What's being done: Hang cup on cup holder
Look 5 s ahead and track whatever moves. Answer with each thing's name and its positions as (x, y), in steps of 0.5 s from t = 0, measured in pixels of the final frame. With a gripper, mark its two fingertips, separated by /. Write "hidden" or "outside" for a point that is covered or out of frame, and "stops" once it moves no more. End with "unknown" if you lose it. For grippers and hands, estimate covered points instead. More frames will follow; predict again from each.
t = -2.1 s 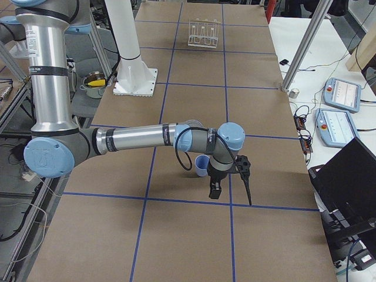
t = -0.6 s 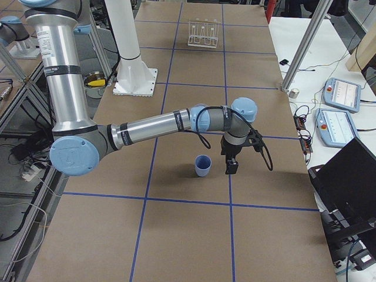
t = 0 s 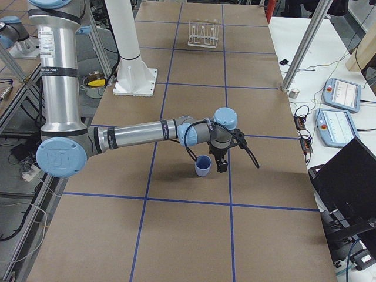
light blue cup: (203, 166) (203, 166) (202, 166) (203, 161) (204, 155) hidden hidden hidden (204, 45) (199, 39) (193, 31)
robot's left gripper: outside/(214, 2) outside/(214, 2) outside/(214, 2) outside/(214, 1) outside/(215, 1) outside outside (228, 6)/(229, 4) (220, 10)/(221, 2) (212, 13)/outside (203, 16)/(206, 1)
robot's right gripper: (211, 154)/(219, 170) (205, 160)/(212, 176) (204, 164)/(210, 179) (208, 169)/(208, 171) (210, 153)/(211, 154) (223, 123)/(223, 124) (220, 96)/(220, 96) (213, 73)/(213, 73) (205, 57)/(205, 57) (198, 44)/(198, 45) (191, 37)/(191, 38)

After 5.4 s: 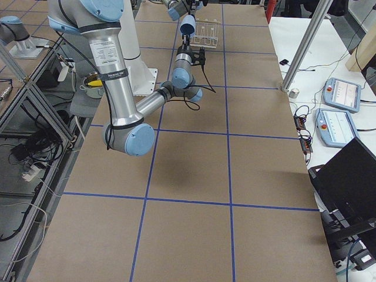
robot's left gripper: (194, 21)/(198, 5) (189, 24)/(192, 10) (184, 27)/(188, 12) (181, 29)/(185, 14) (179, 28)/(184, 14) (179, 29)/(183, 14) (180, 29)/(183, 14) (180, 29)/(183, 14) (180, 28)/(183, 14) (180, 27)/(183, 16) (185, 23)/(188, 11)
robot's right gripper: (188, 35)/(188, 36) (186, 34)/(186, 35) (186, 34)/(186, 35) (186, 34)/(186, 34) (185, 34)/(185, 35) (184, 34)/(184, 35) (183, 34)/(183, 35) (182, 34)/(182, 34) (182, 33)/(182, 34) (181, 28)/(182, 39) (181, 30)/(182, 45)

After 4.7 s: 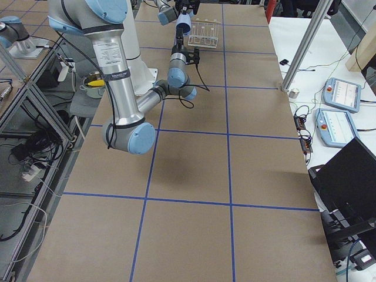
light blue cup: (183, 23) (190, 20) (204, 16) (223, 12) (226, 9) (228, 7) (223, 11) (218, 15) (215, 21) (215, 24) (214, 26)
robot's left gripper: (181, 27)/(184, 15) (189, 21)/(191, 9) (201, 21)/(203, 12) (218, 14)/(219, 8) (225, 7)/(225, 5) (226, 2)/(225, 5) (221, 4)/(220, 8) (217, 11)/(215, 15) (215, 16)/(213, 21) (214, 18)/(213, 23) (214, 21)/(212, 26)
robot's right gripper: (181, 27)/(182, 42) (183, 33)/(183, 48) (203, 47)/(203, 63) (235, 78)/(237, 95) (250, 116)/(252, 133) (240, 142)/(243, 158) (225, 152)/(227, 167) (223, 153)/(224, 169) stops

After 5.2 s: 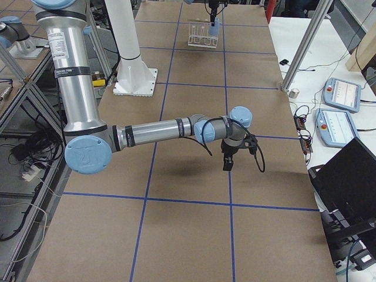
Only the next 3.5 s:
light blue cup: (214, 27) (212, 31) (211, 35) stops
robot's left gripper: (213, 22)/(212, 27) (214, 20)/(211, 27) (221, 6)/(218, 13) outside outside outside/(215, 2) stops
robot's right gripper: (223, 153)/(224, 169) (223, 153)/(225, 169) (225, 157)/(226, 173) (226, 164)/(226, 182) (221, 171)/(218, 190) (213, 174)/(209, 194) (210, 175)/(205, 194) (208, 179)/(205, 198)

